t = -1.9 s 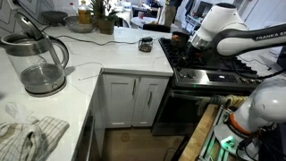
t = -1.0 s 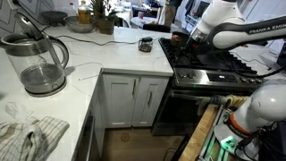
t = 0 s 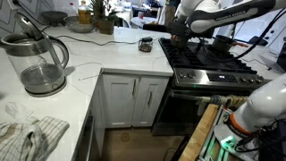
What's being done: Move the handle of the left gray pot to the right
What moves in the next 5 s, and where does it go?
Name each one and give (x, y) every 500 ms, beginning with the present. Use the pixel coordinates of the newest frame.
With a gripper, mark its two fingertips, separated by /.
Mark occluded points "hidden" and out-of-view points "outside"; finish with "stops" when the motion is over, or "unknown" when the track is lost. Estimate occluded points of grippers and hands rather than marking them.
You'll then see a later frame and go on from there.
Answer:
gripper: (174, 39)/(171, 38) (170, 37)/(170, 37) (172, 35)/(172, 35) (171, 35)/(171, 35) (169, 36)/(169, 36) (170, 39)/(169, 39) (171, 38)/(171, 38) (176, 41)/(176, 41) (181, 42)/(181, 42) (185, 40)/(184, 40) (188, 40)/(187, 40)

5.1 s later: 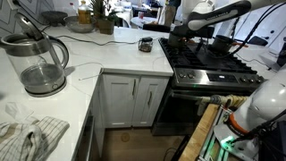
gripper: (188, 40)/(188, 40) (192, 41)/(192, 41) (197, 40)/(197, 40) (202, 41)/(202, 41) (204, 40)/(204, 40) (205, 39)/(205, 39) (203, 40)/(203, 40) (200, 41)/(200, 40) (198, 41)/(198, 41) (198, 41)/(198, 41) (185, 40)/(185, 39)

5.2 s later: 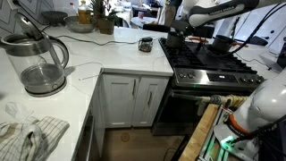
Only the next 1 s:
gripper: (182, 39)/(179, 37) (182, 34)/(172, 30) (181, 39)/(169, 34)

